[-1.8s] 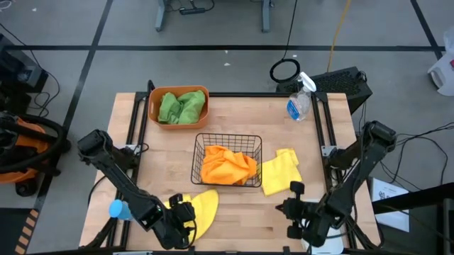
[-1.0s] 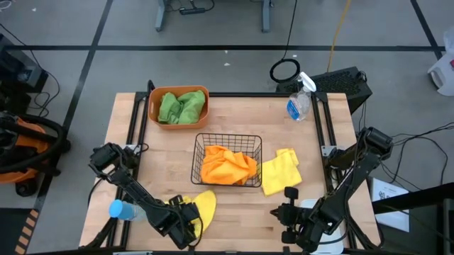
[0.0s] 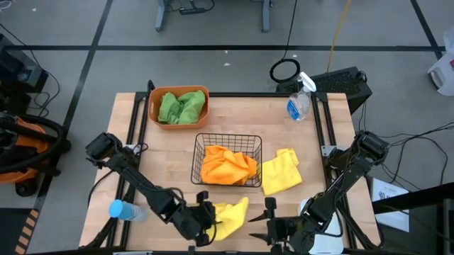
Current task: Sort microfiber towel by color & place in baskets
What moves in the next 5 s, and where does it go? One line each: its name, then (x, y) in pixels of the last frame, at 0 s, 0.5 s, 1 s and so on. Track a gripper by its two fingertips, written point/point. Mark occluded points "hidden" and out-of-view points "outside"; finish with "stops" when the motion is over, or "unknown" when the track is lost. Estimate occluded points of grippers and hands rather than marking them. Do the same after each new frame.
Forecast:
yellow microfiber towel: (223, 219) (231, 217) (235, 219) (240, 223) (265, 227) (298, 227) (315, 222) stops
robot's left gripper: (221, 220)/(221, 221) (236, 223)/(236, 224) (242, 218)/(242, 219) (242, 217)/(241, 220) (235, 207)/(234, 221) stops
robot's right gripper: (249, 233)/(248, 222) (239, 234)/(239, 211) (236, 233)/(235, 210) (237, 226)/(237, 220) (258, 222)/(257, 221) (304, 226)/(304, 225) (319, 219)/(320, 218) (320, 219)/(320, 218) (314, 219)/(317, 213) (323, 226)/(328, 214) (326, 229)/(330, 215)

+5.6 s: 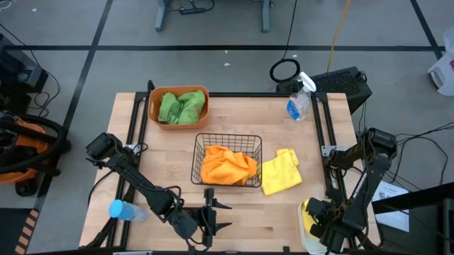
robot's right gripper: (319, 211)/(320, 210) (316, 210)/(316, 209) (319, 216)/(319, 216) (315, 203)/(315, 203) (319, 221)/(319, 220) (322, 229)/(326, 220) (319, 212)/(322, 207) (318, 217)/(318, 216) (322, 211)/(323, 211) (314, 215)/(317, 210) (320, 218)/(327, 206)

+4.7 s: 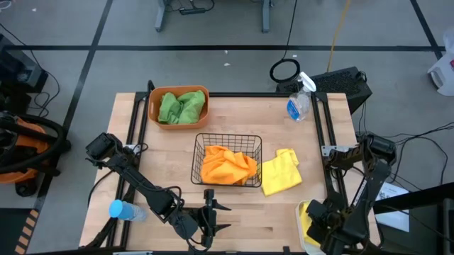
yellow microfiber towel: (281, 172) (281, 172) (281, 172) (281, 172) (280, 172) (278, 172) (278, 175) (277, 189) (273, 192) (268, 192) (265, 193)
robot's left gripper: (231, 210)/(231, 225) (231, 210)/(231, 225) (232, 210)/(231, 225) (232, 212)/(231, 226) (232, 211)/(232, 226) (232, 211)/(232, 225) (234, 209)/(234, 223) (243, 202)/(244, 217) (248, 202)/(249, 217) (255, 195)/(256, 209) (258, 192)/(259, 206)
robot's right gripper: (315, 216)/(321, 207) (316, 210)/(323, 199) (297, 178)/(305, 170) (288, 169)/(297, 162) (282, 168)/(290, 162) (283, 166)/(284, 165) (281, 169)/(281, 168) (285, 186)/(285, 186) (280, 191)/(280, 190) (273, 192)/(273, 192) (268, 196)/(269, 196)

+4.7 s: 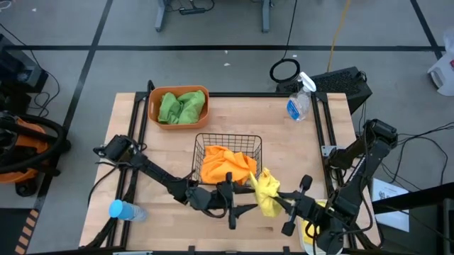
yellow microfiber towel: (267, 192) (264, 194) (261, 196) (258, 198) (256, 208) (255, 208) (254, 208) (263, 211) (279, 214) (302, 219) (316, 220)
robot's left gripper: (255, 192)/(257, 206) (259, 193)/(259, 208) (259, 197)/(258, 212) (259, 198)/(258, 214) (259, 206)/(255, 222) (258, 210)/(253, 226) (255, 212)/(251, 228) (250, 211)/(247, 227) (247, 213)/(245, 229) (242, 214)/(241, 230) (241, 214)/(240, 230)
robot's right gripper: (271, 192)/(271, 192) (268, 197)/(269, 196) (261, 200)/(264, 191) (257, 208)/(260, 195) (256, 213)/(256, 207) (253, 216)/(253, 209) (255, 216)/(255, 214) (260, 224)/(260, 222) (267, 226)/(267, 224) (300, 218)/(300, 217) (312, 226)/(313, 225)

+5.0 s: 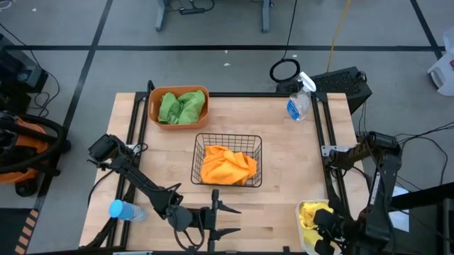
robot's right gripper: (312, 226)/(313, 225) (315, 219)/(316, 217) (320, 221)/(325, 213) (326, 224)/(331, 211) (321, 227)/(324, 218) (319, 220)/(319, 219) (315, 214)/(315, 214) (320, 216)/(320, 216) (321, 209)/(321, 209) (315, 208)/(315, 208) (319, 213)/(319, 213)

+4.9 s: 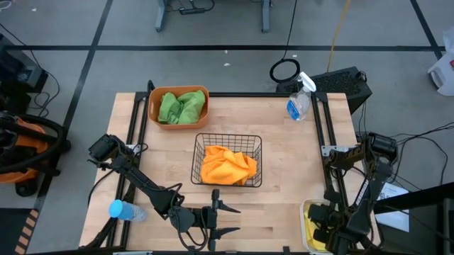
robot's left gripper: (241, 213)/(240, 228) (241, 211)/(241, 227) (249, 203)/(247, 218) (246, 170)/(245, 182) (242, 170)/(242, 170) (220, 154)/(220, 154) (200, 152)/(200, 152) (192, 152)/(192, 153) (188, 155)/(188, 155) (187, 154)/(187, 155) (185, 153)/(185, 153)
robot's right gripper: (318, 212)/(318, 212) (306, 209)/(306, 209) (288, 184)/(288, 184) (281, 165)/(281, 165) (277, 170)/(277, 170) (277, 170)/(277, 170) (276, 168)/(276, 168) (276, 166)/(276, 166) (276, 166)/(276, 166) (279, 164)/(279, 164) (286, 160)/(286, 160)

